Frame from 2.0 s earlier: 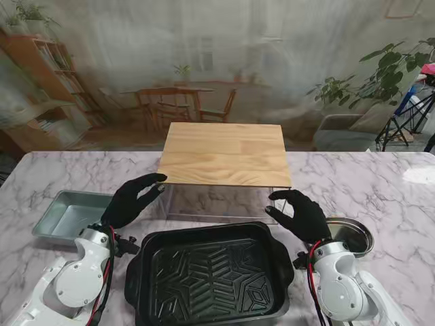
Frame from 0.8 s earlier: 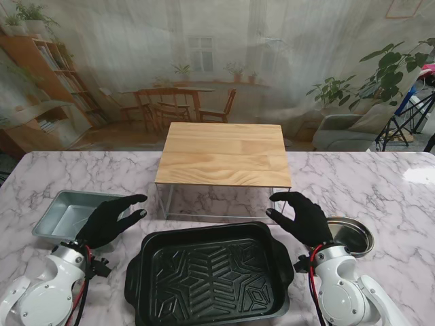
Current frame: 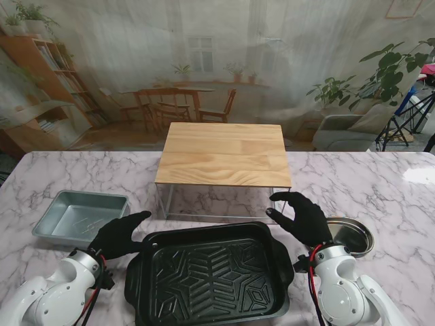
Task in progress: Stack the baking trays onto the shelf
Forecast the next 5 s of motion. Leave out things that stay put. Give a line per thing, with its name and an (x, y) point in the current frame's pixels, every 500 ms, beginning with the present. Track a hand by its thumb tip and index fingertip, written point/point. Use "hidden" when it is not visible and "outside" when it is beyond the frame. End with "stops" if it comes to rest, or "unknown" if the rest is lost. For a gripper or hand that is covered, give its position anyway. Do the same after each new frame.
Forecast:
left hand: (156, 245)/(150, 214) (161, 246)/(157, 218) (162, 250)/(161, 223) (160, 247)/(162, 228) (160, 239)/(163, 223) (163, 233)/(165, 219) (165, 232)/(164, 216) (159, 224)/(158, 206) (139, 225)/(137, 199) (115, 228)/(112, 193) (91, 246)/(97, 205)

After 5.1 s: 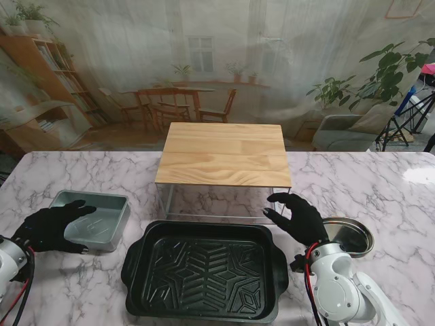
silver rectangular baking pan: (84, 219) (84, 219) (84, 219) (84, 220) (83, 219) (83, 217) (80, 219) (74, 218) (70, 202) (85, 216) (101, 230)
left hand: (87, 251)/(95, 209) (77, 256)/(92, 223) (80, 257)/(95, 232) (80, 253)/(97, 235) (80, 247)/(98, 237) (83, 241)/(96, 233) (82, 243)/(87, 235) (72, 242)/(77, 234) (67, 232)/(73, 224) (80, 247)/(86, 238) (93, 261)/(98, 252)

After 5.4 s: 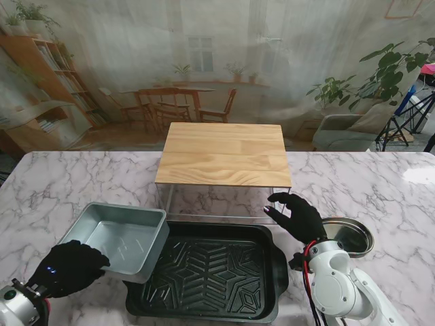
silver rectangular baking pan: (113, 241) (145, 243) (178, 244) (190, 250) (194, 256) (191, 255) (193, 260) stops
left hand: (103, 273)/(109, 264) (132, 272)/(137, 261) (162, 270)/(167, 259) (173, 273)/(179, 262) (181, 279)/(187, 268) (182, 283)/(190, 272) (188, 287)/(198, 277) (192, 287)/(201, 268) (188, 273)/(200, 252) (140, 252)/(145, 231) (115, 219)/(116, 202)

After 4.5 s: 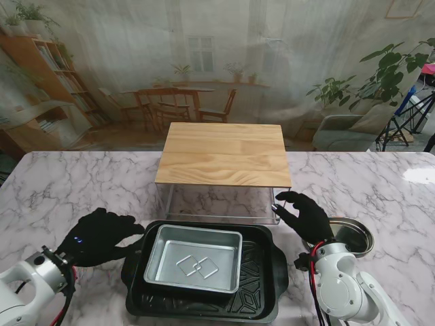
left hand: (139, 251)/(143, 230) (115, 219)/(116, 202) (129, 197)/(131, 185) (141, 196)/(142, 189) (143, 199)/(144, 194) (141, 200)/(142, 194) stops
right hand: (273, 206)/(276, 198) (271, 207)/(275, 198) (271, 207)/(275, 198) (281, 206)/(285, 196) (307, 200)/(313, 189) (336, 207)/(337, 185) (341, 221)/(347, 201) (338, 228)/(349, 204) (338, 231)/(349, 211) (336, 234)/(345, 215) (338, 229)/(346, 215)

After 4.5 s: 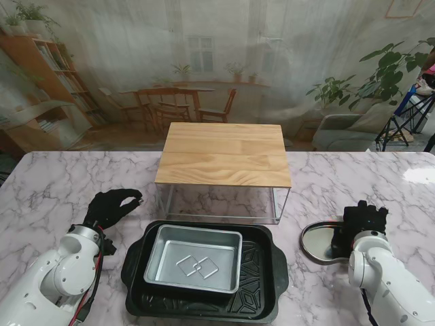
kidney-shaped steel tray: (335, 242) (330, 238) (325, 234) (323, 235) (328, 235) (333, 235) (338, 234) (338, 234) (342, 226) (322, 235) (292, 253)
right hand: (336, 234)/(345, 215) (338, 229)/(346, 215) (341, 223)/(346, 215) (341, 227)/(345, 219) (348, 225)/(352, 218) (354, 224)/(359, 219) (358, 223)/(364, 217) (360, 224)/(366, 219) (364, 215)/(372, 209) (346, 221)/(352, 215) (314, 235)/(320, 229)

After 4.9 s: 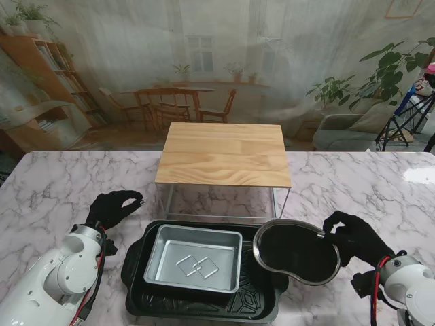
kidney-shaped steel tray: (296, 252) (272, 255) (249, 258) (230, 259) (220, 259) (201, 264) (198, 265) stops
left hand: (143, 202)/(142, 198) (143, 202)/(142, 198) (143, 202)/(142, 198) (143, 203)/(143, 199) (143, 203)/(143, 199) (143, 203)/(143, 199) (143, 203)/(143, 199) (143, 203)/(142, 198) (146, 205)/(145, 196) (149, 214)/(147, 193) (152, 229)/(149, 210)
right hand: (319, 235)/(326, 229) (294, 236)/(300, 229) (268, 237)/(275, 230) (247, 237)/(253, 230) (232, 236)/(238, 230) (229, 229)/(233, 224) (241, 220)/(245, 215) (275, 217)/(276, 212) (291, 222)/(299, 209) (290, 226)/(303, 206) (289, 228)/(304, 212)

